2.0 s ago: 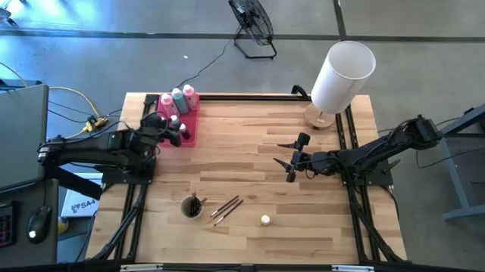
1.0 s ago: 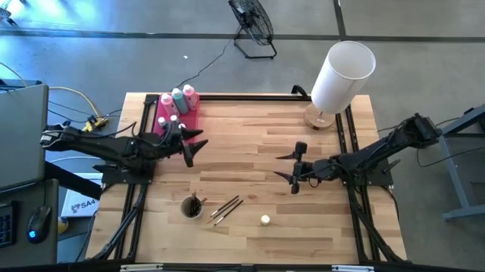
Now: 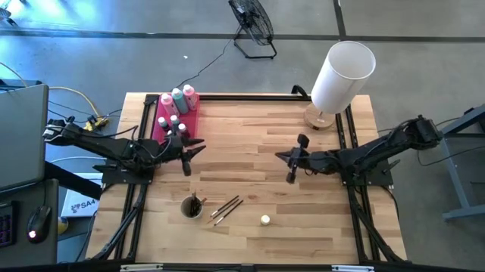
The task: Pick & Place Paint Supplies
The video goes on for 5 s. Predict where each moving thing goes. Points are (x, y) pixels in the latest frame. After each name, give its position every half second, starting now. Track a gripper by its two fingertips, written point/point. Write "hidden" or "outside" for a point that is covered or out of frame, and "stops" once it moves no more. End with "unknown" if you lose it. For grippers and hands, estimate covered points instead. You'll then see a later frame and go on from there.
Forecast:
small yellow paint bottle with white cap: (265, 221) (265, 221) (265, 221) (265, 221) (264, 216) (261, 206) (257, 187) (256, 170) (256, 163) stops
robot's right gripper: (275, 155)/(275, 154) (281, 183)/(281, 183) (277, 208)/(277, 208) (272, 236)/(272, 236) (264, 228)/(264, 228) (260, 214)/(260, 214) (254, 194)/(254, 194) (250, 178)/(250, 178) (251, 177)/(251, 177) (268, 179)/(268, 178) (277, 165)/(277, 165)

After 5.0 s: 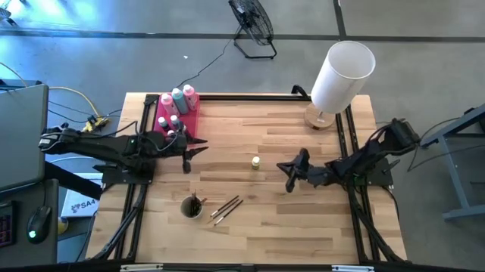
robot's left gripper: (208, 142)/(209, 147) (207, 139)/(209, 144) (207, 139)/(209, 144) (207, 139)/(208, 144) (207, 139)/(208, 144) (206, 135)/(208, 139) (221, 144)/(222, 149) (227, 144)/(227, 146) (231, 146)/(231, 146) (247, 144)/(246, 153) (249, 146)/(248, 156)
robot's right gripper: (277, 165)/(277, 165) (276, 156)/(276, 156) (275, 153)/(275, 153) (275, 151)/(275, 151) (275, 152)/(275, 152) (274, 153)/(274, 153) stops

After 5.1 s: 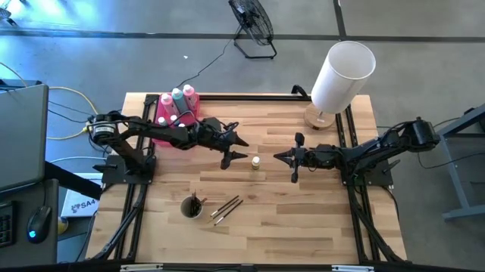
robot's left gripper: (249, 146)/(248, 156) (253, 151)/(251, 162) (259, 154)/(257, 164) stops

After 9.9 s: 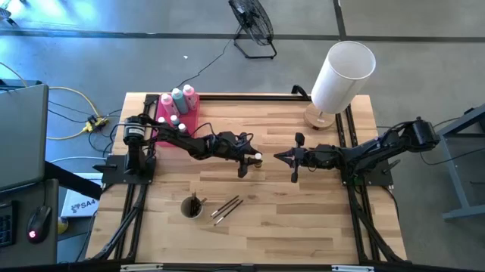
small yellow paint bottle with white cap: (258, 159) (246, 145) (234, 130) (211, 119) (192, 118) (185, 122) (184, 127) (184, 132) (183, 135) stops
robot's left gripper: (263, 155)/(263, 161) (259, 152)/(260, 157) (244, 128)/(246, 133) (210, 107)/(213, 112) (187, 111)/(192, 114) (185, 116)/(189, 119) (184, 119)/(188, 122) (182, 124)/(186, 127) (180, 127)/(185, 129) stops

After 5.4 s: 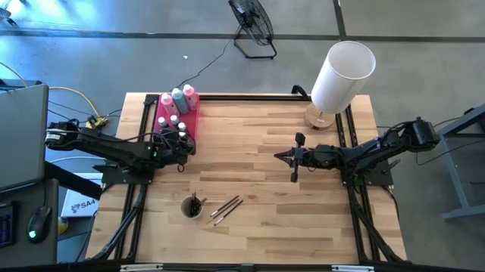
robot's left gripper: (183, 131)/(188, 133) (181, 131)/(191, 134) (188, 121)/(198, 127) (192, 116)/(202, 123) (198, 125)/(207, 133) (199, 124)/(207, 132) (192, 123)/(194, 125) (199, 131)/(199, 131) (194, 133)/(194, 133) (195, 149)/(195, 149) (195, 150)/(195, 150)

